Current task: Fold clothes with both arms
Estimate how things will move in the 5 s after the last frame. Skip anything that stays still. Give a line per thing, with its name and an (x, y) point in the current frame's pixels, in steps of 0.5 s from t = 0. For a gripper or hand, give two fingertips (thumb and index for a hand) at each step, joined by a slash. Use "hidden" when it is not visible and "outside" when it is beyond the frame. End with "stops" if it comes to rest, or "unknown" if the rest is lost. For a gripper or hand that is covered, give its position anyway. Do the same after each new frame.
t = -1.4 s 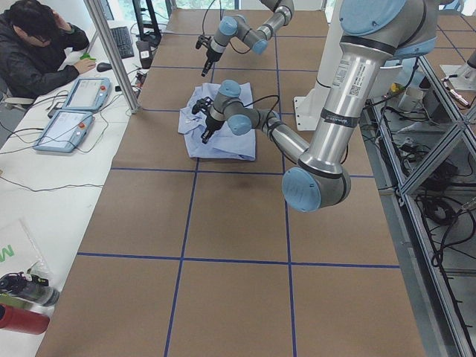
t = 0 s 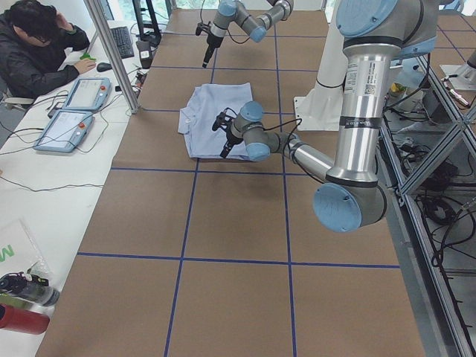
light blue shirt: (219, 123) (219, 123) (219, 123) (217, 125) (214, 129) (211, 133) (198, 136) (193, 138) stops
human hand on the left: (57, 20)/(54, 14) (63, 39)/(64, 37) (70, 59)/(73, 60) (73, 69)/(79, 72) stops
robot's left gripper: (227, 157)/(234, 142) (239, 158)/(245, 144) (246, 158)/(250, 146) (248, 154)/(248, 153) (239, 158)/(239, 158) (196, 168)/(196, 167) (158, 159)/(158, 159) (147, 146)/(147, 145) (140, 142)/(147, 133) (145, 144)/(157, 132) (148, 145)/(160, 133)
robot's right gripper: (204, 68)/(207, 60) (205, 67)/(208, 59) (205, 67)/(208, 59) (205, 67)/(208, 60) (205, 67)/(208, 60) (205, 68)/(209, 60) (206, 68)/(209, 61) (208, 70)/(211, 63) (210, 75)/(214, 68) (219, 91)/(227, 85) (224, 104)/(235, 99)

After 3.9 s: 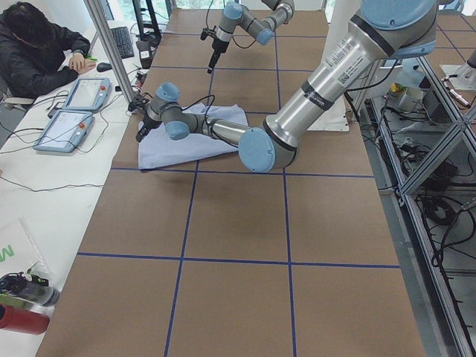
light blue shirt: (192, 138) (192, 138) (192, 138) (192, 138) (192, 138) (194, 136) (197, 134) (200, 131) (207, 127) (213, 124) (216, 123)
robot's left gripper: (140, 141)/(147, 134) (144, 144)/(156, 132) (148, 145)/(160, 132) (151, 147)/(163, 134) (152, 147)/(164, 134) (152, 148)/(164, 135) (152, 147)/(164, 134) (157, 142)/(168, 128) (202, 128)/(209, 112) (249, 127)/(252, 109) (268, 136)/(267, 119)
robot's right gripper: (209, 74)/(213, 67) (218, 89)/(225, 83) (224, 103)/(234, 98) (228, 109)/(239, 103) (230, 110)/(239, 106) (232, 110)/(236, 108) (233, 109)/(234, 109) (235, 99)/(235, 99) (242, 91)/(242, 91) (247, 87)/(247, 87) (249, 87)/(249, 87)

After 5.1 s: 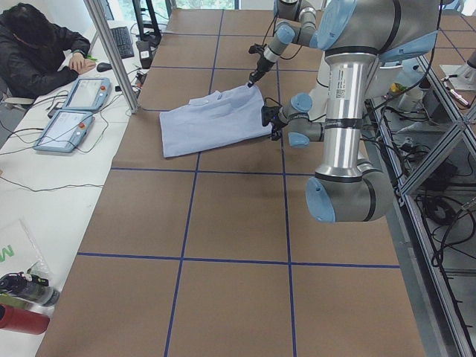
light blue shirt: (216, 123) (216, 123) (216, 123) (216, 123) (223, 120) (232, 115) (242, 110) (241, 113) (238, 115) (235, 114) (233, 114)
robot's left gripper: (269, 137)/(268, 120) (271, 137)/(270, 122) (270, 137)/(269, 123) (270, 130)/(270, 127) (270, 123)/(270, 123) (276, 100)/(276, 100) (282, 83)/(282, 82) (254, 91)/(254, 91) (225, 109)/(225, 109) (214, 125)/(214, 124) (211, 132)/(211, 132)
robot's right gripper: (249, 87)/(249, 87) (249, 88)/(249, 87) (249, 87)/(249, 87) (249, 87)/(249, 87) (249, 87)/(249, 86) (261, 73)/(261, 72) (271, 57)/(271, 57) (253, 64)/(253, 64) (228, 78)/(228, 78) (216, 91)/(216, 91) (213, 96)/(213, 96)

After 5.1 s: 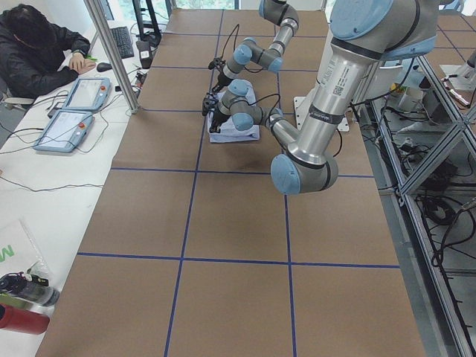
human hand on the left: (72, 68)/(77, 71) (72, 68)/(78, 71) (73, 68)/(78, 71) (73, 66)/(78, 70) (74, 65)/(80, 71) (78, 68)/(85, 73) (81, 70)/(90, 75) stops
robot's left gripper: (211, 132)/(211, 132) (209, 129)/(212, 119) (203, 140)/(211, 127) (192, 166)/(207, 155) (179, 199)/(198, 187) (189, 246)/(204, 227) (210, 254)/(220, 229) (217, 255)/(226, 230) (221, 266)/(230, 239) (221, 272)/(230, 245) (222, 284)/(231, 257)
robot's right gripper: (212, 97)/(213, 96) (208, 96)/(213, 91) (207, 81)/(213, 73) (217, 49)/(219, 40) (233, 15)/(230, 7) (251, 4)/outside stops

